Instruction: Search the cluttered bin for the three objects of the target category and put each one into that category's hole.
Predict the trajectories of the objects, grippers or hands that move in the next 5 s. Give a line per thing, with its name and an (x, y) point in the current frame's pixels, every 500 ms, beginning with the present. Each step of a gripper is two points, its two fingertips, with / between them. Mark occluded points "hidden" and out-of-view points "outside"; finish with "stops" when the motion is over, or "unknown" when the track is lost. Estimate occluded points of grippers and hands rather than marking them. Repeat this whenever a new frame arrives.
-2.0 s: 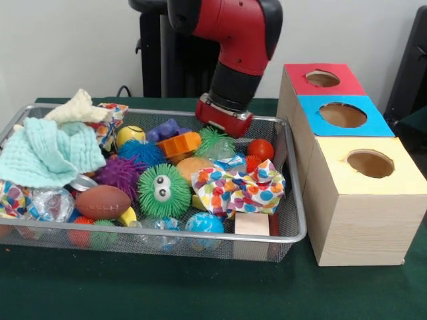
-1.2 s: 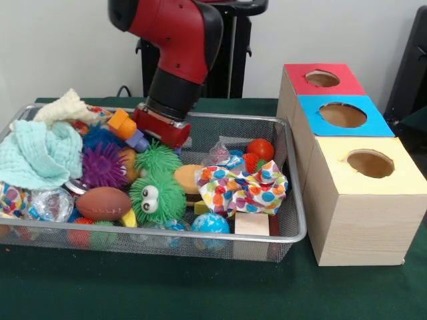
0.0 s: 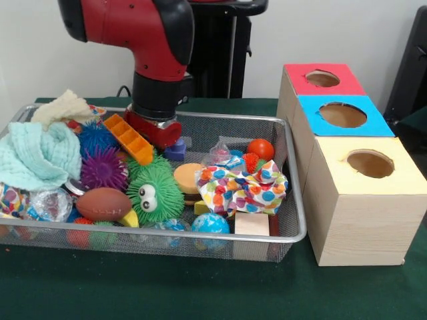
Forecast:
orange toy block: (129, 139) (131, 150) (133, 147) (139, 146) (180, 152) (180, 152) (179, 153) stops
blue spiky ball: (97, 141) (102, 141) stops
green spiky ball: (148, 167) (162, 164) (163, 162) (163, 162) (156, 164) stops
crumpled polka-dot paper: (242, 189) (242, 189) (242, 189) (242, 189) (242, 189) (249, 190) (256, 194) (253, 197) stops
gripper: (151, 176)/(136, 167) (176, 153)/(157, 144) (165, 135)/(145, 127) (154, 158)/(135, 151) (209, 169)/(189, 164) (238, 185)/(216, 180) (229, 196)/(207, 191) (212, 211)/(212, 211) (188, 200)/(188, 200) (136, 168)/(136, 168) (106, 165)/(106, 165)

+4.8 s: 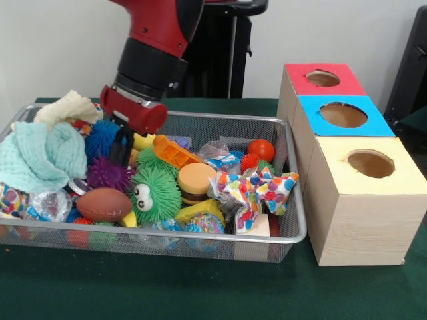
cream cloth: (64, 115) (64, 115) (64, 115) (63, 114) (58, 115) (55, 117) (57, 123) (62, 126) (87, 126) (101, 122) (100, 121)
mint green cloth: (41, 155) (41, 155) (41, 155) (41, 155) (41, 155) (42, 157) (43, 158) (44, 158) (50, 157) stops
orange toy block: (177, 153) (177, 153) (177, 153) (177, 153) (177, 153) (178, 153) (179, 153) (181, 152) (185, 155) (192, 158) (196, 162)
blue spiky ball: (105, 141) (106, 141) (107, 141) (107, 140) (106, 144) (105, 149) (107, 151) (111, 153) (127, 153) (133, 150) (132, 149)
purple spiky ball: (109, 176) (109, 174) (110, 172) (112, 172) (112, 173) (113, 176) (115, 179) (116, 180) stops
green spiky ball: (157, 164) (157, 164) (157, 164) (157, 164) (157, 164) (158, 164) (159, 164) (160, 164) (165, 168) (167, 171) (171, 171)
yellow ball: (142, 140) (142, 140) (142, 140) (142, 140) (141, 140) (141, 140) (141, 141) (142, 141) (164, 141) (175, 142) (176, 143)
crumpled polka-dot paper: (87, 120) (87, 120) (87, 120) (86, 121) (83, 125) (80, 130) (82, 137) (89, 142) (118, 136) (126, 127) (124, 127)
crushed clear plastic bottle: (219, 157) (219, 157) (219, 157) (219, 157) (219, 157) (219, 157) (219, 157) (219, 157) (223, 156) (234, 155) (244, 156)
gripper: (110, 163)/(110, 163) (115, 171)/(98, 159) (120, 164)/(104, 151) (112, 137)/(98, 123) (96, 129)/(85, 114) (87, 144)/(77, 130) (83, 150)/(83, 150) (90, 160)/(90, 160) (127, 155)/(127, 155) (187, 145)/(187, 145) (189, 155)/(189, 155)

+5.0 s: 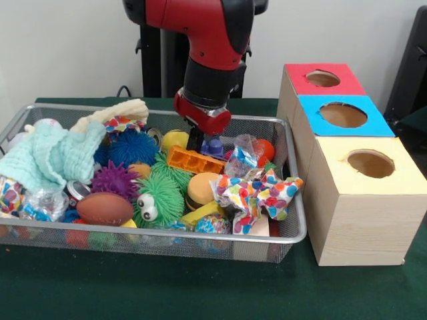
cream cloth: (100, 121) (100, 121) (100, 121) (100, 121) (100, 121) (94, 122) (81, 125) (75, 126) (75, 126) (85, 122) (103, 127)
blue spiky ball: (132, 149) (133, 150) (133, 150) (132, 150) (132, 150) (129, 151) (122, 151) (120, 151) (119, 151) (123, 151) (135, 151)
crumpled polka-dot paper: (124, 127) (125, 128) (125, 127) (124, 127) (124, 127) (118, 131) (109, 135) hidden hidden (109, 132) (124, 145)
crushed soda can: (151, 139) (149, 140) (147, 140) (148, 140) (149, 140) (144, 137) (129, 131) (120, 130) (119, 129) (132, 131) hidden
gripper: (190, 155)/(190, 155) (196, 167)/(182, 157) (189, 165)/(174, 154) (160, 131)/(148, 121) (128, 112)/(117, 100) (111, 126)/(101, 114) (95, 140)/(84, 126) (86, 138)/(76, 126) (85, 137)/(77, 127) (93, 126)/(93, 126) (119, 142)/(119, 142)

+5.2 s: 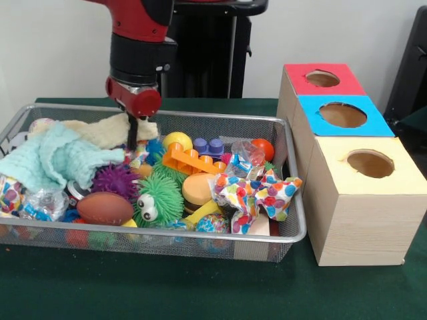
cream cloth: (110, 132) (133, 137) (164, 141) (195, 147) (188, 141) (184, 137) (179, 136) (167, 127) (166, 138) (177, 153) (180, 156)
mint green cloth: (57, 157) (65, 154) (71, 153) (69, 155) stops
orange toy block: (193, 161) (196, 161) (219, 164) (239, 173) (236, 173) stops
blue spiky ball: (141, 152) hidden hidden (132, 150) stops
crumpled polka-dot paper: (133, 154) (139, 143) (169, 137) (191, 137) (186, 132) (177, 129) (170, 128) (157, 139) (172, 130) (194, 128) (199, 128)
crushed clear plastic bottle: (245, 160) (246, 159) (252, 156) (268, 153) (271, 153) stops
gripper: (125, 145)/(125, 145) (156, 154)/(156, 154) (193, 163)/(193, 163) (238, 165)/(238, 165) (239, 155)/(239, 155) (215, 152)/(203, 143) (200, 151)/(188, 140) (178, 125)/(168, 115) (132, 91)/(125, 82) (135, 109)/(125, 98) (134, 132)/(122, 119)

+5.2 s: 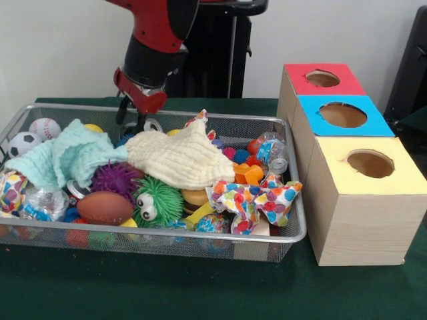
mint green cloth: (68, 155) (68, 155) (68, 155) (68, 155) (68, 156) (68, 158) (63, 163) (59, 167) (64, 167) (96, 146) (132, 129)
blue spiky ball: (132, 150) (128, 150) (128, 150) (128, 150) (128, 150) (128, 150) (128, 150) (128, 150) (128, 150) (107, 153) (87, 157)
crushed soda can: (143, 129) (131, 129) (118, 131) (118, 131) (118, 131) (118, 131) (118, 131) (118, 131) (118, 131) hidden hidden
gripper: (128, 136)/(116, 124) (104, 139)/(92, 126) (75, 130)/(65, 118) (60, 127)/(53, 116) (63, 132)/(54, 121) (67, 150)/(55, 141) (54, 169)/(41, 161) (48, 189)/(39, 185) (52, 189)/(52, 189) (106, 146)/(106, 146) (170, 118)/(170, 118)

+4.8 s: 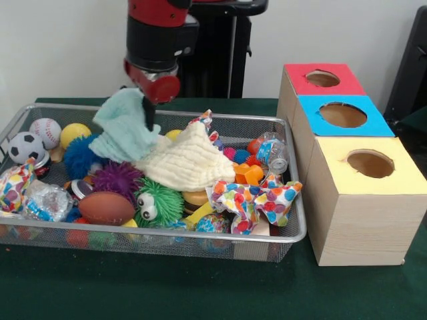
mint green cloth: (125, 127) (138, 131) (128, 135) (116, 135) (108, 134) (112, 135) stops
yellow ball: (177, 143) hidden hidden (199, 146) (202, 148) stops
crumpled polka-dot paper: (204, 129) (203, 130) (196, 132) (187, 132) (188, 125) stops
crushed soda can: hidden (117, 131) (116, 131) (106, 130) hidden hidden hidden hidden hidden hidden hidden
gripper: (140, 127)/(140, 127) (183, 119)/(183, 119) (166, 141)/(166, 141) (151, 154)/(141, 143) (125, 132)/(119, 121) (124, 82)/(120, 69) (121, 65)/(117, 53) (101, 83)/(94, 70) (106, 109)/(97, 97) (105, 116)/(96, 104) (76, 105)/(70, 93)

